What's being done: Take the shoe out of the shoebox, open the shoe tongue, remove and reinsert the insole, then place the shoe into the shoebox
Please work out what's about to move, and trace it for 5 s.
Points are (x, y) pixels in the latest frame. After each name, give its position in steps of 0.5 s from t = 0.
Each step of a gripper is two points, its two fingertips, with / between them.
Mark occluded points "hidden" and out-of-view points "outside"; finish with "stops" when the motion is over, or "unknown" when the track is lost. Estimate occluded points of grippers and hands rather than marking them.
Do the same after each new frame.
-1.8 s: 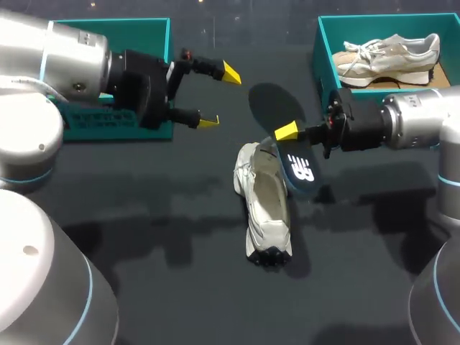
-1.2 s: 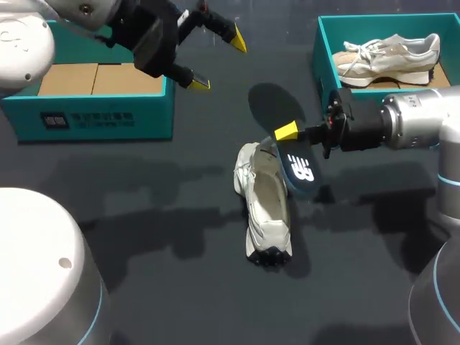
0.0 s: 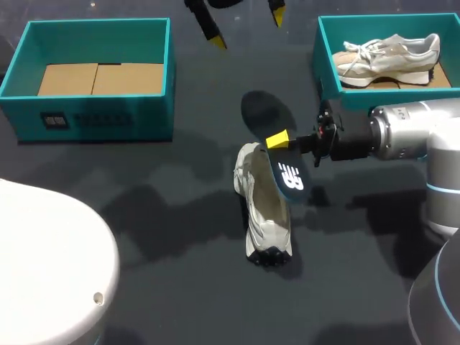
black insole with blue edge: (277, 144) (277, 144) (277, 144) (277, 144) (277, 144) (277, 144) (277, 144) (278, 143) (278, 141) (274, 139) (268, 140)
robot's left gripper: (274, 26)/(227, 46) (282, 40)/(234, 48) (284, 36)/(236, 42) (263, 37)/(215, 52) (250, 52)/(206, 77) (241, 46)/(205, 82) (225, 57)/(198, 96) (218, 67)/(200, 108) (212, 74)/(202, 115) (233, 100)/(226, 136) (246, 113)/(244, 132)
robot's right gripper: (266, 145)/(266, 146) (266, 145)/(266, 146) (266, 145)/(266, 146) (266, 144)/(266, 146) (266, 144)/(266, 146) (266, 144)/(266, 146) (266, 144)/(266, 146) (266, 144)/(266, 145) (267, 142)/(267, 143) (261, 135)/(261, 136) (257, 137)/(257, 139)

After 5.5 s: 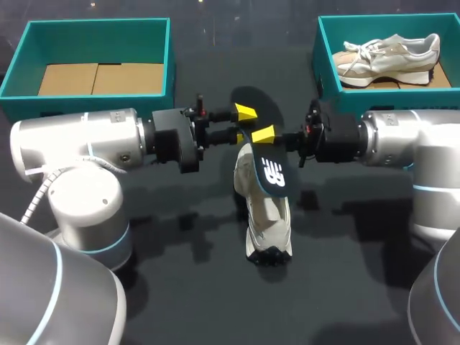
black insole with blue edge: (262, 140) (258, 135) (258, 139) (258, 139) (259, 139) (254, 141) (240, 154) (228, 168) (233, 182) (229, 194) (228, 208)
robot's left gripper: (255, 116)/(254, 129) (260, 119)/(260, 124) (264, 118)/(263, 125) (264, 120)/(264, 122) (266, 121)/(265, 123) (261, 122)/(261, 124) (248, 133)/(248, 135) (236, 148)/(236, 150) (244, 164)/(244, 166) (241, 177)/(241, 180) (247, 200)/(246, 203)
robot's right gripper: (252, 139)/(251, 140) (247, 138)/(247, 140) (246, 138)/(246, 140) (247, 138)/(247, 140) (248, 138)/(247, 140) (261, 134)/(258, 148) (301, 133)/(288, 158) (327, 145)/(314, 158) (334, 168)/(321, 173) (346, 188)/(336, 183) (333, 218)/(331, 200)

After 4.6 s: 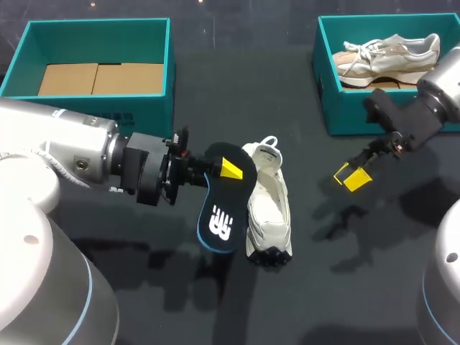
black insole with blue edge: (227, 196) (228, 211) (232, 223) (239, 229) (248, 227) (255, 226) (257, 225) (259, 225) (262, 223) (268, 219) (271, 217)
robot's left gripper: (241, 178)/(240, 181) (245, 202)/(244, 205) (251, 212)/(250, 214) (255, 214)/(254, 217) (266, 218)/(265, 221) (270, 214)/(269, 217) (274, 215)/(273, 217) (275, 216)/(275, 219) (275, 216)/(275, 219) (284, 210)/(284, 213) (284, 210)/(284, 213)
robot's right gripper: (346, 189)/(337, 183) (329, 219)/(328, 200) (323, 231)/(322, 206) (313, 241)/(314, 213) (310, 236)/(311, 203) (307, 236)/(307, 202) (299, 236)/(302, 203) stops

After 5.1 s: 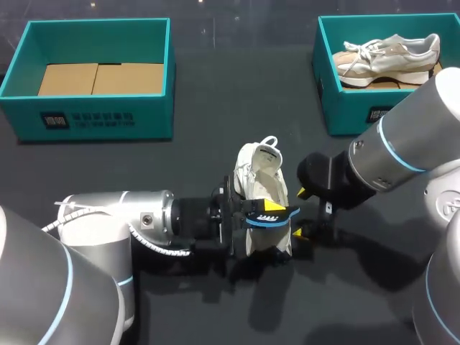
black insole with blue edge: (271, 216) (275, 214) (274, 210) (272, 207) (270, 206) (271, 206) (272, 207) (272, 205) (274, 204) (273, 201) (271, 198)
robot's left gripper: (285, 212)/(285, 215) (289, 210)/(289, 212) (287, 205)/(287, 208) (284, 205)/(284, 207) (278, 204)/(278, 206) (279, 202)/(280, 205) (280, 193)/(282, 209) (281, 195)/(282, 209) (281, 205)/(281, 207) (276, 203)/(276, 205) (279, 200)/(279, 203)

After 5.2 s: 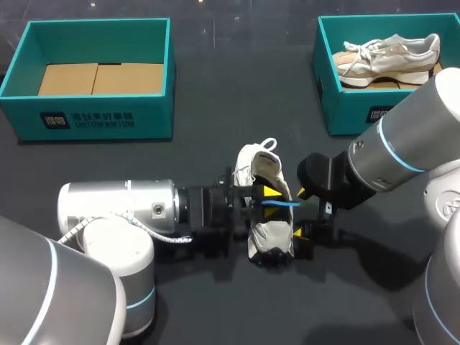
robot's left gripper: (280, 197)/(280, 205) (283, 202)/(283, 209) (278, 206)/(278, 208) (280, 204)/(280, 206) (285, 203)/(285, 210) (281, 211)/(280, 213) (281, 206)/(281, 209) (280, 203)/(279, 215) (277, 211)/(276, 213) (280, 205)/(278, 215) (270, 201)/(266, 220)

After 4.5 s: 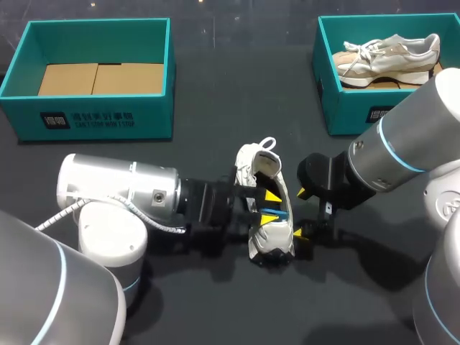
robot's left gripper: (280, 205)/(278, 215) (270, 201)/(266, 220) (256, 200)/(250, 218) (234, 192)/(224, 210) (208, 180)/(206, 182) (206, 178)/(206, 178) (222, 172)/(222, 172) (233, 177)/(233, 177) (246, 188)/(246, 188) (256, 199)/(256, 199) (266, 211)/(266, 211)
robot's right gripper: (296, 236)/(300, 202) (299, 235)/(303, 201) (337, 225)/(342, 193) (364, 213)/(366, 182) (365, 213)/(367, 182) (364, 213)/(367, 182) (364, 213)/(367, 182) (364, 213)/(367, 182) (364, 213)/(367, 182) (366, 211)/(368, 179) (386, 217)/(387, 186)

